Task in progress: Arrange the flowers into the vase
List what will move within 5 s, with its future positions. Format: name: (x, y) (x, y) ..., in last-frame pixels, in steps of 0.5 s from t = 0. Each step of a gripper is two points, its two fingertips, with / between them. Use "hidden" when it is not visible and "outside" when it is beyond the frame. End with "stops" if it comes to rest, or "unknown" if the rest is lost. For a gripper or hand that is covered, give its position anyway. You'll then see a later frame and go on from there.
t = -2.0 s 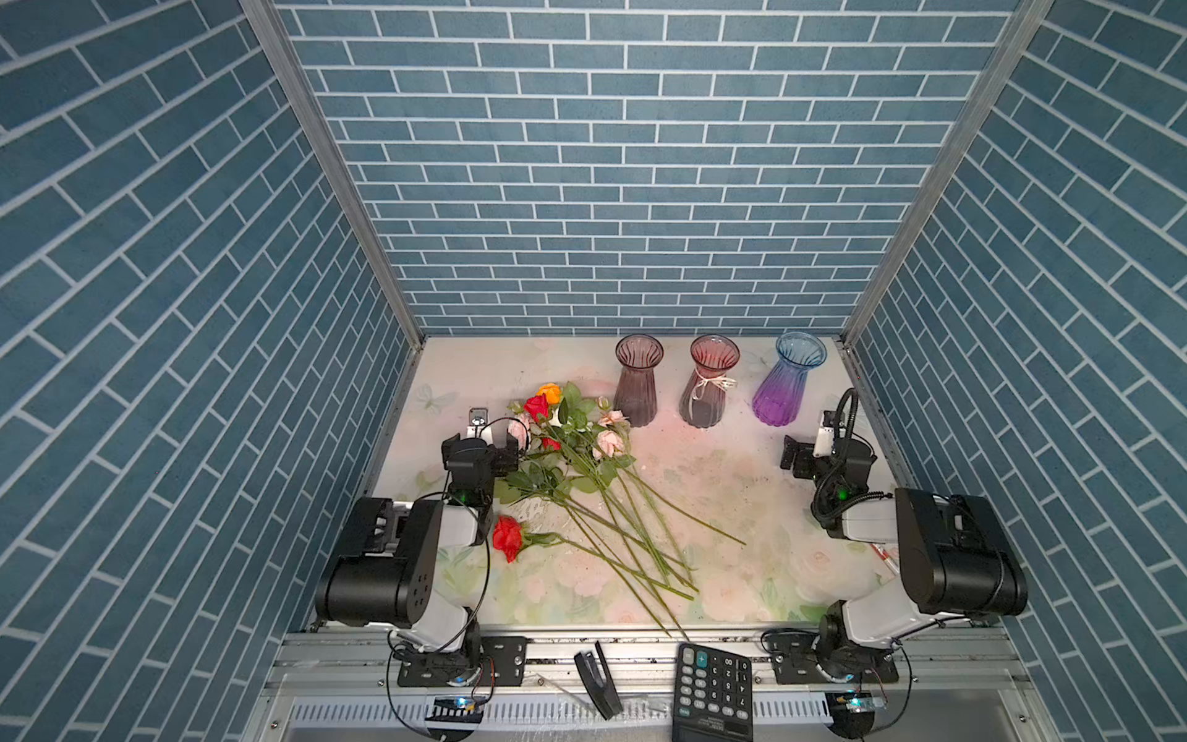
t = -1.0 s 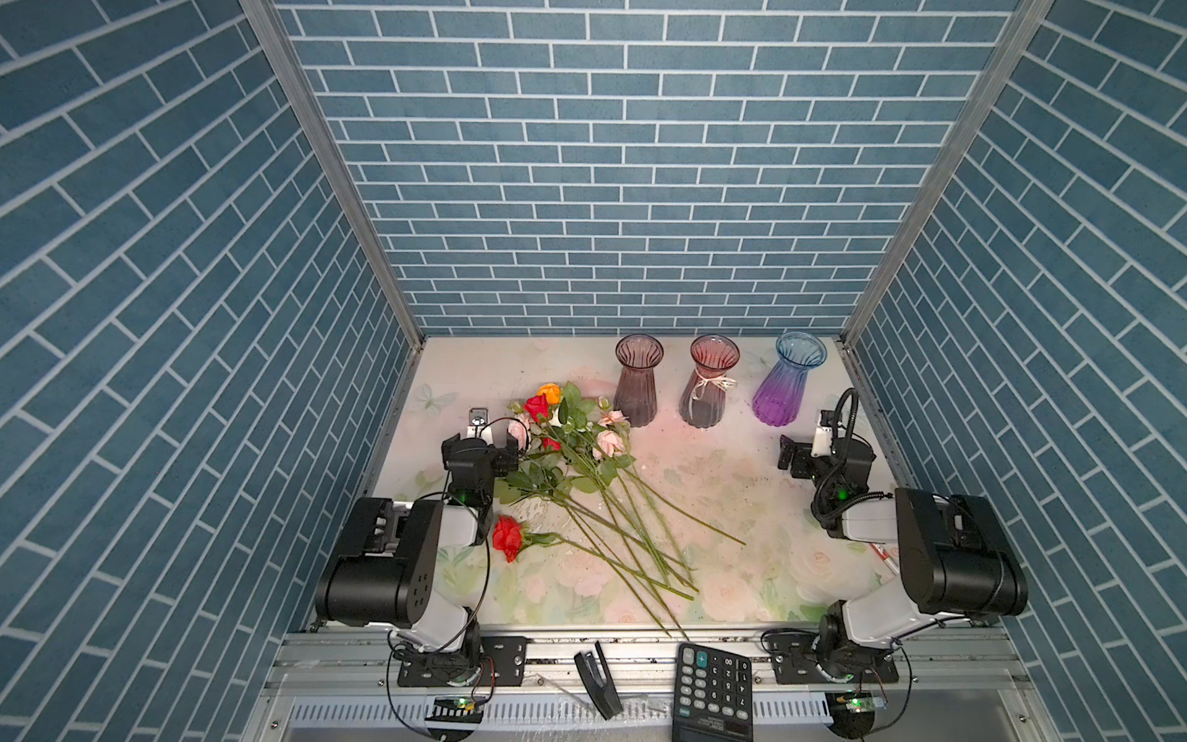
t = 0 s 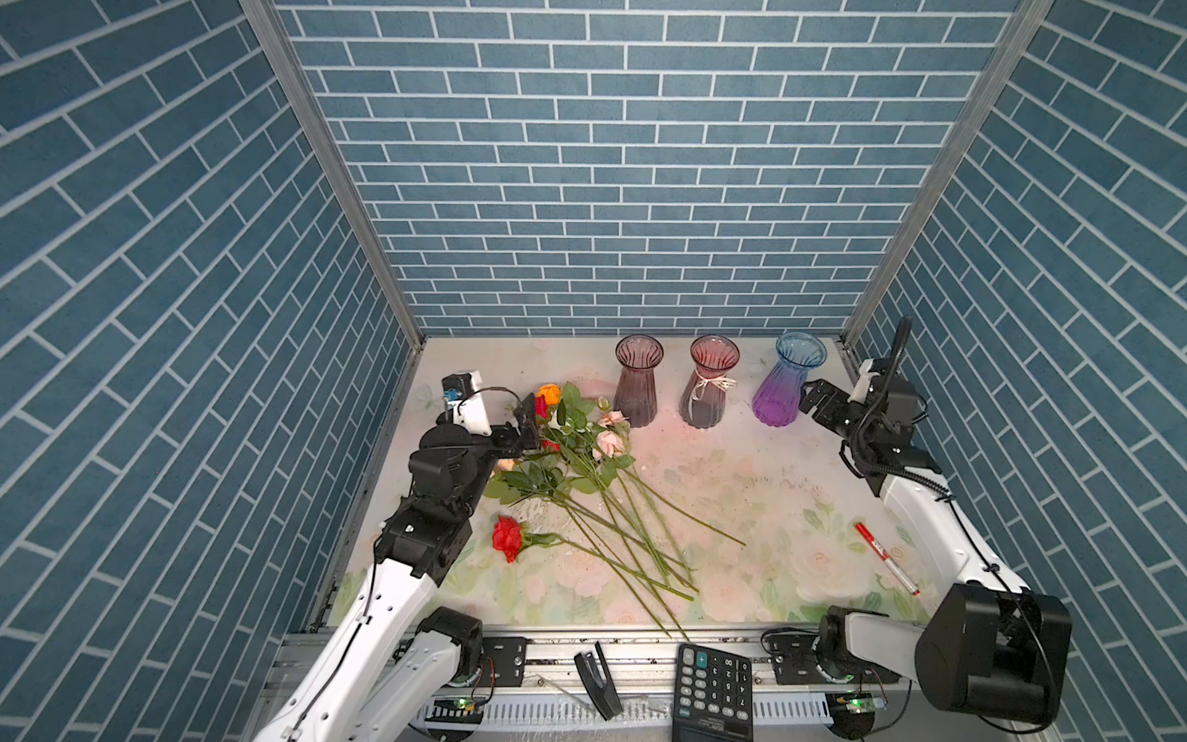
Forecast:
blue and purple glass vase: (788, 378) (788, 378) (786, 378) (784, 421) (723, 454) stops
robot's left gripper: (479, 398)/(532, 396) (590, 419)/(628, 427) (622, 412)/(662, 442) (616, 411)/(656, 440) (613, 411)/(654, 438) (610, 410)/(651, 434) (602, 413)/(644, 433) (587, 416)/(629, 432) (582, 419)/(623, 432) (566, 425)/(607, 435) (516, 432)/(560, 440)
robot's right gripper: (806, 385)/(842, 407) (821, 340)/(845, 357) (813, 359)/(815, 360) (809, 401)/(812, 403) (747, 431)/(750, 432) (739, 415)/(755, 423) (682, 410)/(697, 405) (637, 467)/(648, 460) (629, 468)/(640, 460) (633, 477)/(641, 470) (635, 483)/(639, 480)

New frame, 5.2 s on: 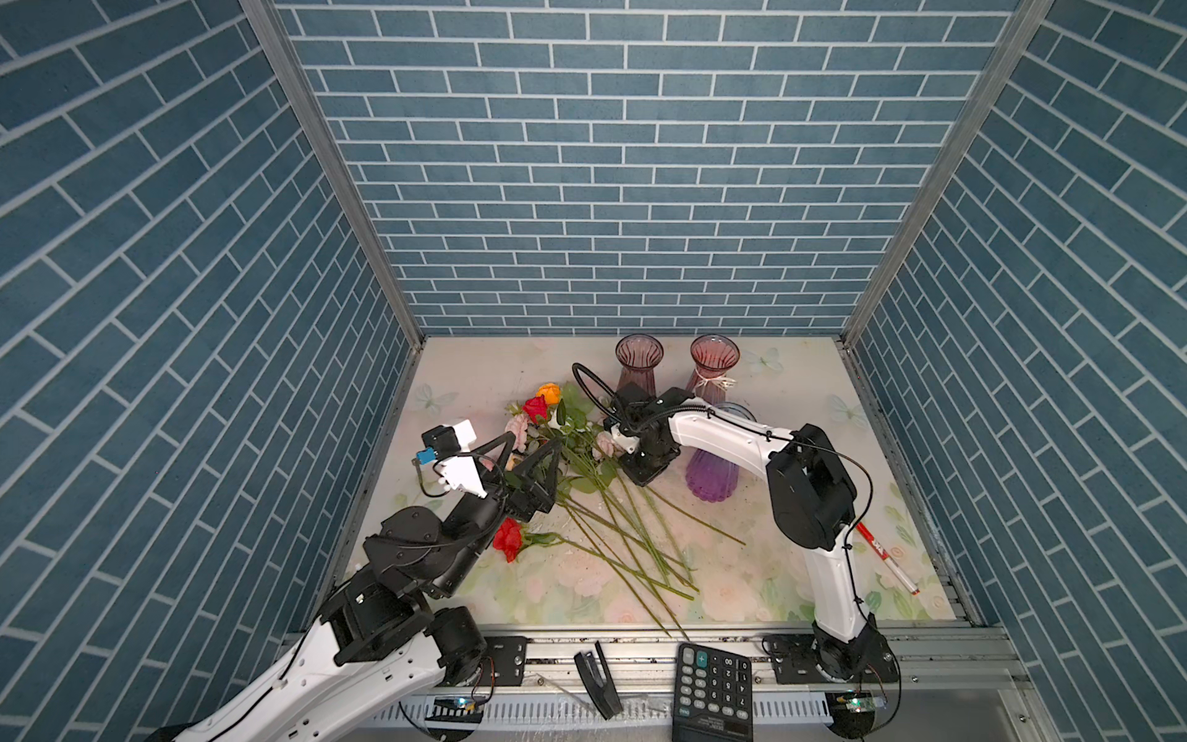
white rose: (660, 471) (660, 473) (647, 473) (640, 431) (640, 447) (644, 471) (641, 451) (632, 373) (658, 315) (708, 348) (702, 377)
robot's left gripper: (517, 434)/(561, 441) (513, 436)/(557, 443) (503, 439)/(547, 446) (479, 430)/(525, 436) (556, 438)/(594, 446) (614, 426)/(637, 430) (642, 410)/(643, 410) (641, 354)/(642, 355) (675, 278)/(677, 280) (718, 308)/(719, 310) (635, 407)/(670, 443)
robot's right gripper: (634, 483)/(639, 479) (635, 484)/(638, 481) (639, 473)/(639, 473) (643, 431)/(644, 431) (641, 460)/(641, 459) (641, 488)/(641, 487) (648, 489)/(657, 482) (739, 442)/(765, 439) (757, 434)/(784, 436) (762, 427)/(788, 429) (758, 459)/(783, 460)

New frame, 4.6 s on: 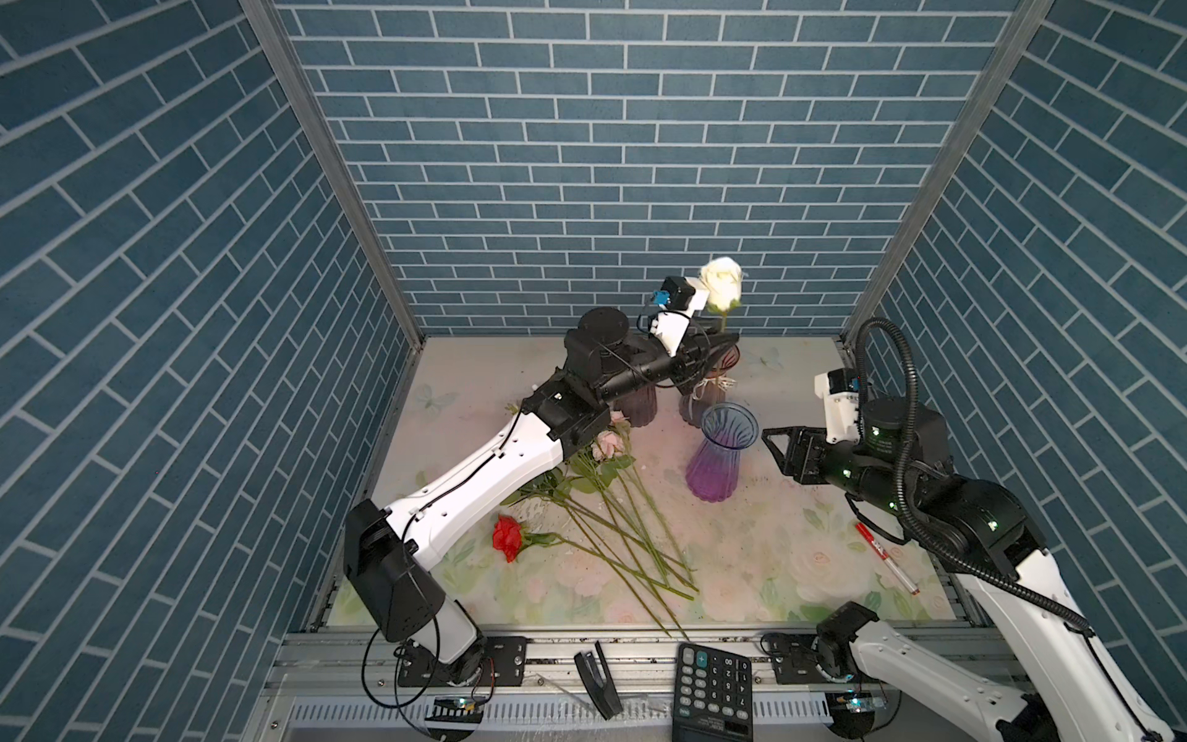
white rose: (720, 364) (698, 381) (702, 382) stops
orange rose: (608, 479) (608, 479) (608, 479) (608, 479) (608, 479) (608, 479) (604, 478) (593, 475) (583, 472) (580, 471) (578, 461)
robot's left gripper: (723, 321)/(735, 334) (610, 428)/(646, 462) (564, 497)/(605, 505) (554, 492)/(592, 494) (528, 492)/(561, 487) (534, 502)/(567, 495) (548, 496)/(577, 492) (576, 464)/(596, 463) (587, 444)/(600, 444) stops
robot's right gripper: (764, 433)/(790, 434) (756, 461)/(781, 462) (740, 502)/(756, 506) (665, 531)/(680, 530) (628, 501)/(641, 498) (629, 508)/(635, 506) (631, 494)/(632, 493) (622, 518)/(623, 517) stops

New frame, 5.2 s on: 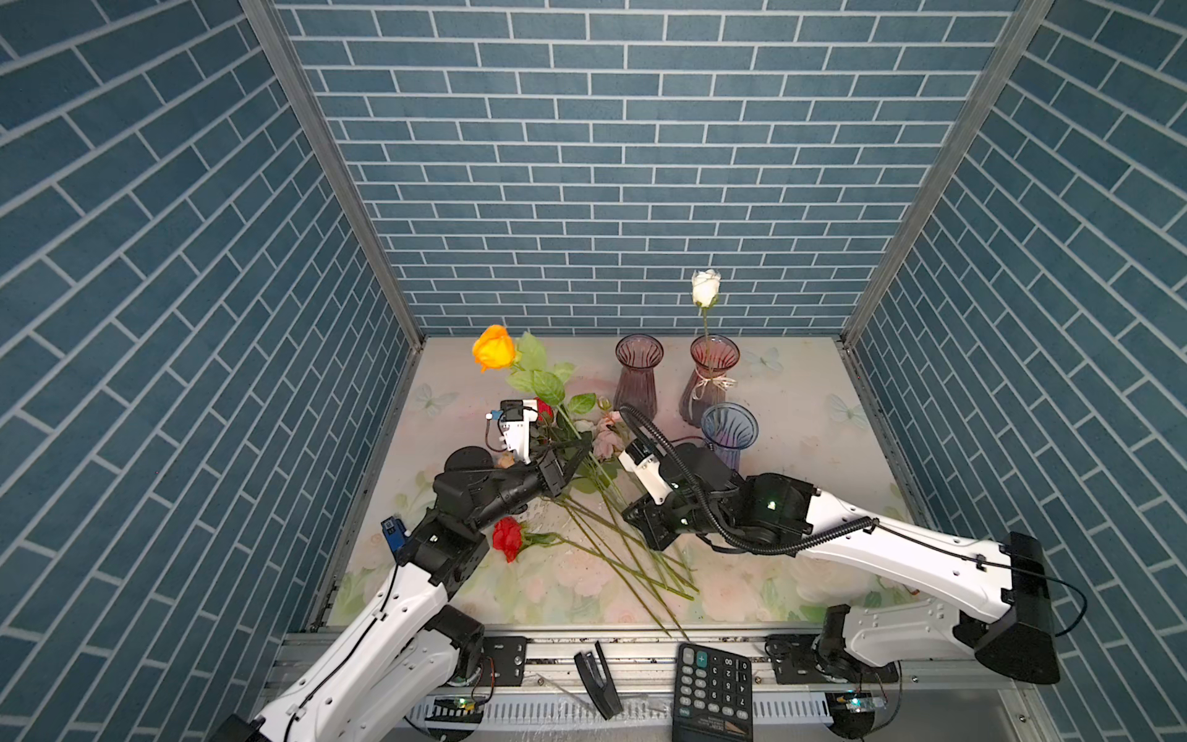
orange rose: (577, 454) (551, 397) (714, 311) (790, 339) (773, 381) (783, 383) stops
pink multi-bloom flower stem: (638, 482) (638, 482) (638, 482) (638, 482) (638, 482) (638, 482) (638, 482) (638, 482) (636, 482) (641, 453) (628, 435)
robot's left gripper: (587, 442)/(588, 442) (580, 387)/(581, 388) (739, 306)/(741, 307) (783, 356)/(785, 357) (696, 364)/(735, 404) (562, 473)/(602, 488) (540, 490)/(574, 492) (533, 492)/(563, 492) (531, 488)/(559, 487) (544, 486)/(568, 489) (601, 479)/(614, 482)
robot's right gripper: (623, 517)/(627, 515) (706, 479)/(729, 476) (759, 516)/(782, 520) (751, 518)/(774, 522) (739, 513)/(759, 517) (699, 541)/(710, 539) (652, 513)/(665, 510) (657, 521)/(671, 518) (655, 524)/(663, 521) (664, 496)/(666, 495) (651, 494)/(652, 493)

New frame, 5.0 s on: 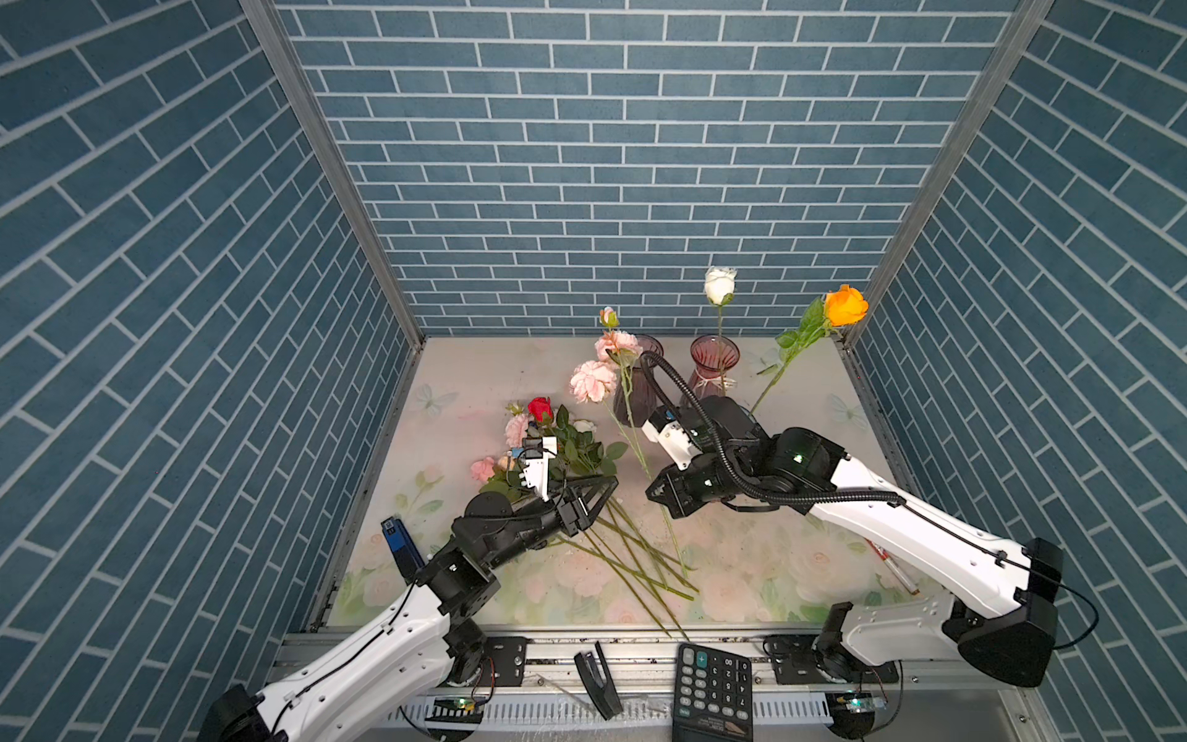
pink multi-bloom flower stem: (627, 434) (605, 443) (606, 442) (602, 428) (596, 408) (598, 383) (719, 288) (765, 356) (757, 404) stops
robot's left gripper: (604, 477)/(616, 480) (616, 460)/(623, 465) (618, 460)/(625, 465) (611, 467)/(620, 471) (622, 456)/(623, 456) (622, 402)/(623, 403) (731, 319)/(732, 320) (758, 362)/(760, 366) (685, 392)/(708, 422) (588, 502)/(609, 520) (568, 493)/(591, 508)
robot's right gripper: (648, 495)/(650, 494) (627, 506)/(629, 505) (628, 506)/(629, 505) (628, 502)/(629, 501) (619, 513)/(623, 510) (735, 469)/(764, 465) (794, 510)/(830, 518) (790, 511)/(826, 519) (766, 516)/(803, 521) (732, 459)/(769, 465) (732, 451)/(759, 451)

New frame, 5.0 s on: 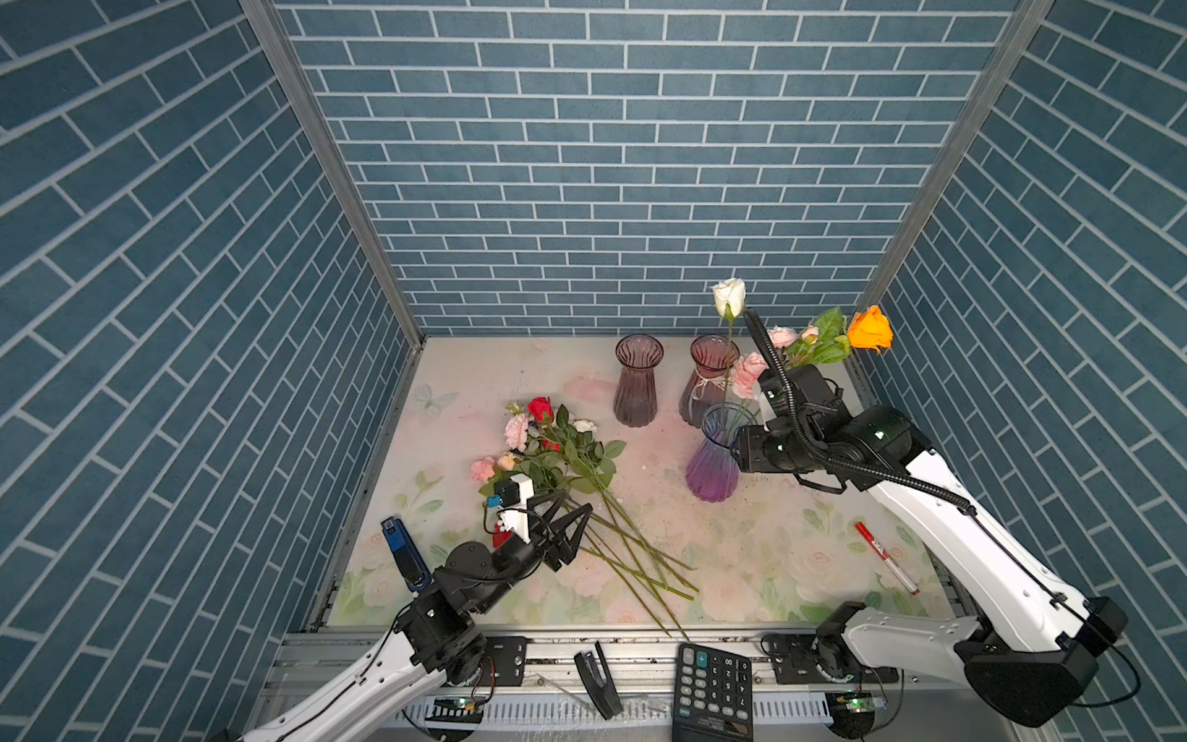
blue and purple glass vase: (721, 451) (721, 451) (721, 451) (721, 454) (738, 455) (766, 421) (793, 389) (815, 381) stops
white rose: (727, 384) (727, 384) (727, 384) (739, 382) (784, 385) (829, 366) (873, 348) (891, 339) (897, 334) stops
orange rose: (798, 393) (798, 393) (798, 393) (809, 400) (830, 406) (862, 392) (893, 378) (910, 367) (913, 362) stops
pink multi-bloom flower stem: (759, 404) (759, 404) (759, 404) (770, 408) (794, 410) (827, 390) (860, 370) (879, 359) (884, 355) stops
robot's right gripper: (732, 451)/(759, 451) (709, 451)/(729, 439) (709, 451)/(722, 440) (718, 442)/(722, 439) (749, 433)/(752, 430) (813, 382)/(817, 379) (796, 374)/(798, 371) (813, 368)/(816, 365) (821, 365)/(823, 362) (806, 353)/(818, 345) (778, 321)/(793, 315)

